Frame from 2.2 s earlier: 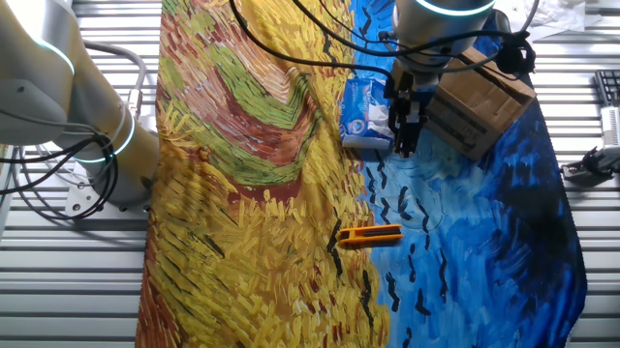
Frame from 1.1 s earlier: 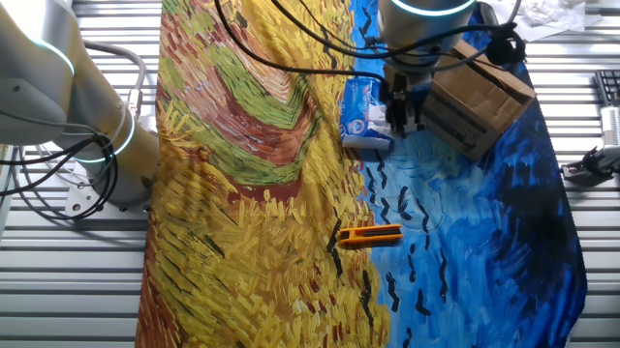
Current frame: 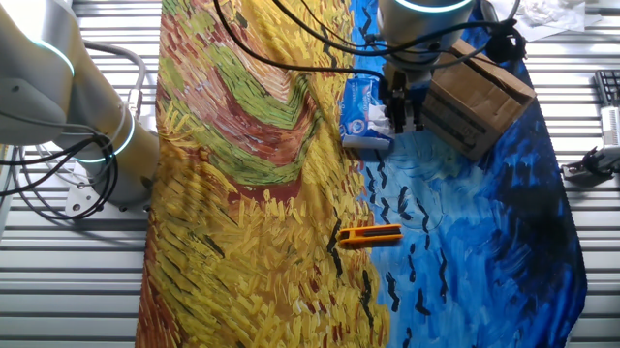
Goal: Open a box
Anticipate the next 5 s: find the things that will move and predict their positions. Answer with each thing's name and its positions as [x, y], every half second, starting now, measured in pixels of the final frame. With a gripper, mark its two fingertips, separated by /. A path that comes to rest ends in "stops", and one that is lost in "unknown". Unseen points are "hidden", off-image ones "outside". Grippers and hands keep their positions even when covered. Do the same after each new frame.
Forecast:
gripper: [395, 124]/[395, 124] [395, 124]/[395, 124] [395, 124]/[395, 124] [398, 122]/[398, 122] [429, 100]/[429, 100] [461, 66]/[461, 66] [474, 59]/[474, 59] stops

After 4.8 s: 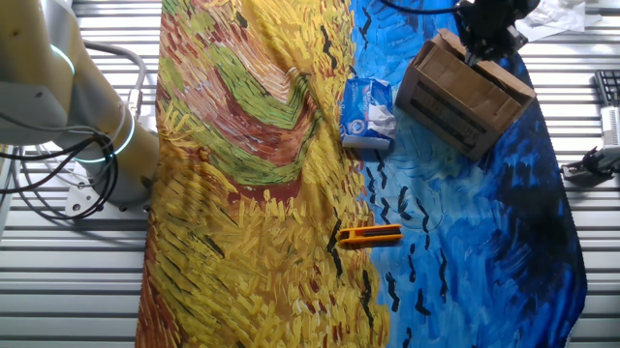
gripper: [470, 60]/[470, 60] [486, 48]/[486, 48] [483, 46]/[483, 46] [485, 49]/[485, 49] [485, 53]/[485, 53] [478, 60]/[478, 60] [475, 65]/[475, 65] [472, 69]/[472, 69] [469, 69]/[469, 69] [463, 72]/[463, 72] [456, 80]/[456, 80]

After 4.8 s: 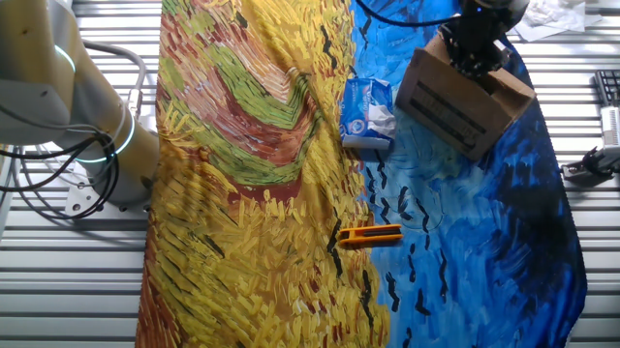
gripper: [459, 77]/[459, 77] [451, 83]/[451, 83] [449, 88]/[449, 88] [446, 93]/[446, 93] [444, 99]/[444, 99] [444, 102]/[444, 102] [445, 103]/[445, 103] [446, 102]/[446, 102] [447, 101]/[447, 101] [444, 89]/[444, 89] [452, 84]/[452, 84]

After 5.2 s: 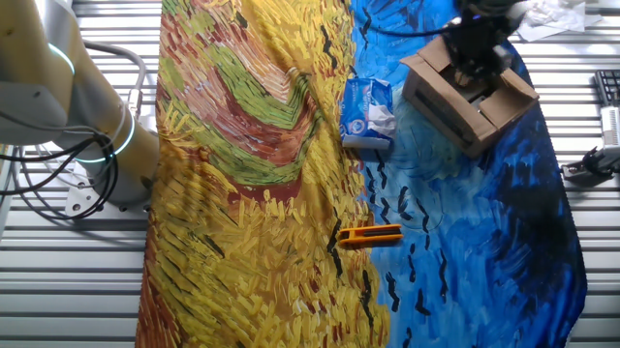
gripper: [465, 78]/[465, 78] [475, 76]/[475, 76] [482, 74]/[482, 74] [487, 71]/[487, 71] [496, 64]/[496, 64] [505, 54]/[505, 54] [507, 49]/[507, 49] stops

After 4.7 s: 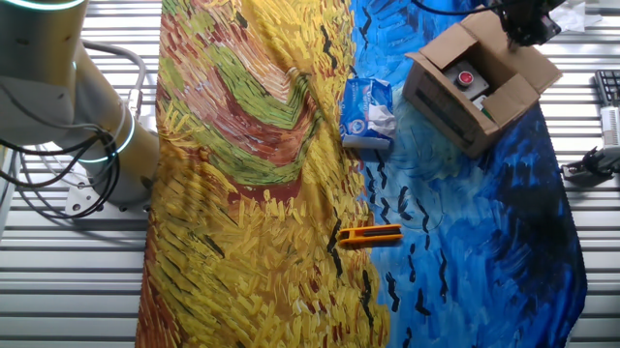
brown cardboard box: [478, 84] [474, 87] [471, 89] [470, 91] [469, 91] [468, 92] [466, 92] [467, 91] [469, 89] [474, 86] [475, 85]
gripper: [511, 44]/[511, 44] [510, 47]/[510, 47] [508, 53]/[508, 53] [506, 59]/[506, 59] [503, 63]/[503, 63] [498, 69]/[498, 69] [497, 70]/[497, 70] [500, 61]/[500, 61] [502, 47]/[502, 47] [495, 38]/[495, 38] [479, 53]/[479, 53]

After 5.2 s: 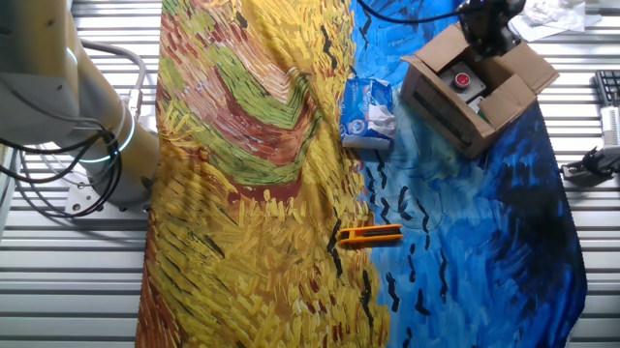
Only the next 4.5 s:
gripper: [475, 57]/[475, 57] [466, 64]/[466, 64] [460, 65]/[460, 65] [456, 71]/[456, 71] [455, 70]/[455, 70] [453, 66]/[453, 66] [453, 63]/[453, 63] [453, 59]/[453, 59] [452, 55]/[452, 55] [452, 54]/[452, 54]

